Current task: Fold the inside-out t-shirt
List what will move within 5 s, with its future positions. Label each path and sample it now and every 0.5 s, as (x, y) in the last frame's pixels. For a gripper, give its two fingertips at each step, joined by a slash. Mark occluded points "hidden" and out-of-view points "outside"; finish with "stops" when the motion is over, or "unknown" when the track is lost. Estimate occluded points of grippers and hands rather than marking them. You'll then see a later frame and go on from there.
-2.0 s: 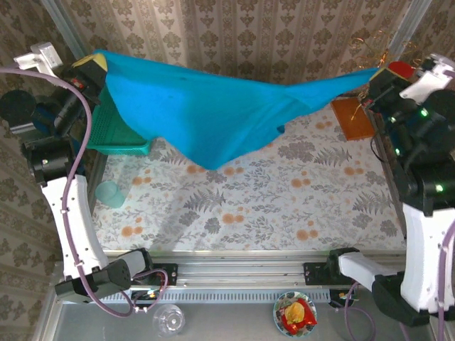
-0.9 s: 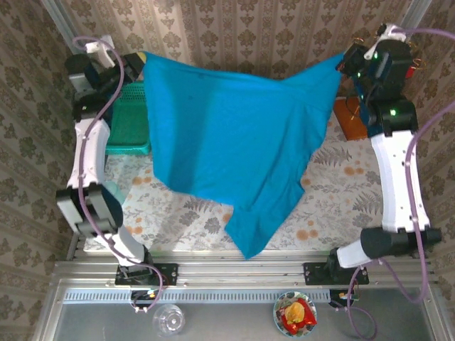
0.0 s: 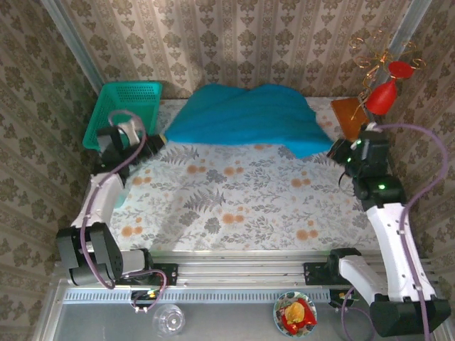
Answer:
blue t-shirt: (247, 121) (250, 156) (250, 158) (250, 160) stops
robot's left gripper: (165, 139)/(165, 139) (170, 182)/(173, 180) (168, 179)/(175, 176) (182, 184)/(189, 182) (169, 184)/(180, 181) (168, 183)/(178, 181) (171, 189)/(179, 187) (164, 191)/(173, 189) (166, 190)/(174, 188) (171, 184)/(176, 184) (169, 190)/(169, 190)
robot's right gripper: (339, 142)/(339, 143) (324, 184)/(328, 187) (305, 184)/(313, 187) (278, 205)/(290, 207) (265, 222)/(281, 223) (275, 193)/(292, 198) (286, 183)/(302, 190) (299, 179)/(314, 187) (288, 177)/(300, 185) (299, 171)/(311, 180) (300, 170)/(312, 179)

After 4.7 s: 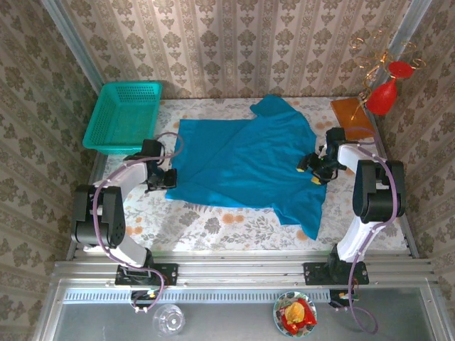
blue t-shirt: (251, 162) (250, 163) (248, 165) (247, 165) (248, 165) (248, 166) (248, 166) (248, 166) (250, 168) (253, 171) (253, 171)
robot's left gripper: (173, 185)/(174, 185) (165, 199)/(166, 199) (153, 204)/(159, 201) (167, 193)/(174, 190) (168, 209)/(176, 205) (171, 187)/(177, 184) (173, 182)/(179, 179) (173, 180)/(179, 178) (176, 186)/(183, 184) (172, 198)/(179, 195) (175, 200)/(182, 198)
robot's right gripper: (300, 170)/(312, 179) (301, 169)/(312, 178) (292, 170)/(305, 178) (272, 193)/(285, 199) (298, 196)/(312, 205) (275, 207)/(286, 208) (280, 226)/(287, 225) (269, 224)/(276, 225) (279, 215)/(294, 221) (303, 213)/(317, 224) (299, 183)/(313, 190)

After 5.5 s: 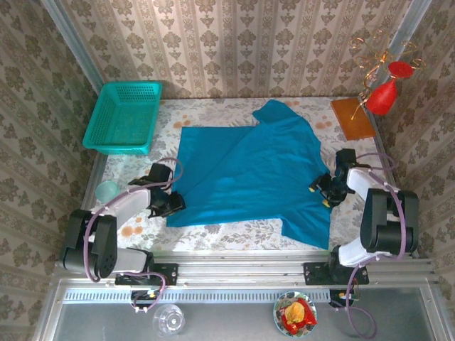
robot's left gripper: (174, 211)/(182, 208) (178, 171)/(185, 169) (176, 130)/(183, 130) (179, 132)/(186, 131) (183, 132)/(183, 132) (178, 130)/(178, 130) (177, 130)/(177, 130) (175, 131)/(181, 130) (181, 133)/(185, 133) (176, 133)/(177, 133) (173, 133)/(174, 133)
robot's right gripper: (313, 191)/(323, 201) (305, 170)/(314, 179) (295, 130)/(304, 134) (298, 118)/(306, 121) (306, 127)/(309, 127) (314, 129)/(315, 129) (310, 127)/(317, 129) (314, 140)/(321, 143) (314, 145)/(323, 147) (325, 148)/(325, 148) (331, 150)/(331, 150)

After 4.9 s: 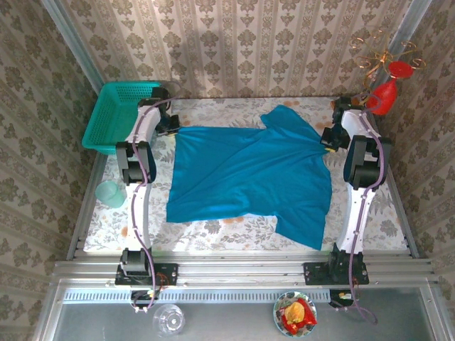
robot's left gripper: (174, 133)/(174, 133) (173, 132)/(176, 131) (179, 133)/(181, 132) (184, 164)/(185, 163) (180, 163)/(181, 163) (179, 163)/(180, 163) (179, 162)/(179, 162) (175, 156)/(180, 156) (169, 214)/(176, 212) (175, 219)/(179, 218) (173, 218)/(174, 217)
robot's right gripper: (330, 150)/(331, 150) (329, 147)/(336, 149) (324, 187)/(332, 190) (318, 198)/(326, 201) (327, 202)/(327, 202) (338, 207)/(339, 208) (345, 212)/(345, 212) (332, 209)/(341, 216) (329, 212)/(338, 218) (327, 212)/(336, 217) (318, 232)/(327, 238)

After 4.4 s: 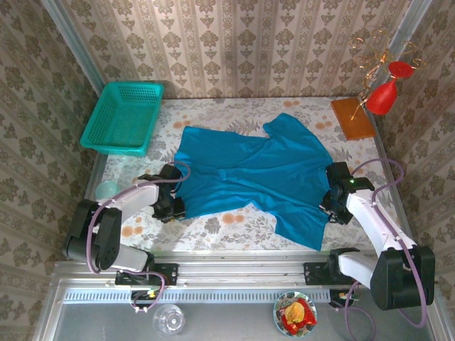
blue t-shirt: (259, 173) (258, 174) (258, 175) (261, 165) (266, 148) (273, 125) (285, 126) (274, 135) (262, 144) (259, 108) (258, 78)
robot's left gripper: (174, 219)/(180, 217) (174, 218)/(175, 218) (172, 216)/(172, 216) (171, 214)/(171, 214) (151, 144)/(151, 143) (122, 64)/(123, 64) (137, 89)/(138, 89) (109, 93)/(110, 93) (132, 68)/(132, 68) (151, 49)/(151, 49) (154, 64)/(154, 64)
robot's right gripper: (327, 211)/(336, 217) (319, 226)/(328, 231) (310, 238)/(318, 246) (309, 239)/(310, 239) (335, 152)/(336, 153) (387, 97)/(387, 98) (429, 85)/(430, 86) (439, 98)/(440, 98) (409, 50)/(410, 51) (374, 30)/(374, 30) (369, 60)/(370, 60)

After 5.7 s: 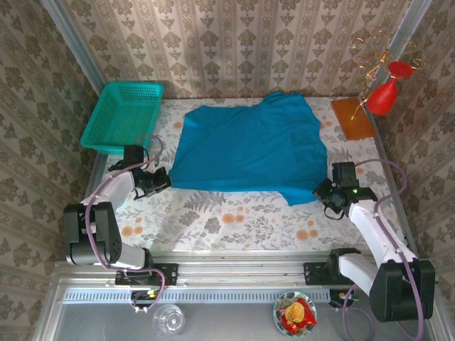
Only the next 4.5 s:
blue t-shirt: (256, 147) (253, 158) (252, 158) (251, 158) (252, 160) (254, 165) stops
robot's left gripper: (170, 184)/(170, 184) (159, 198)/(165, 195) (173, 184)/(179, 182) (177, 182)/(183, 179) (181, 178)/(186, 176) (182, 201)/(188, 199) (176, 151)/(184, 149) (183, 121)/(190, 119) (185, 130)/(192, 129) (187, 125)/(188, 125)
robot's right gripper: (320, 194)/(321, 195) (318, 207)/(326, 215) (274, 207)/(289, 210) (259, 214)/(275, 217) (277, 198)/(295, 208) (305, 212)/(322, 227) (283, 179)/(295, 185) (273, 179)/(285, 185) stops

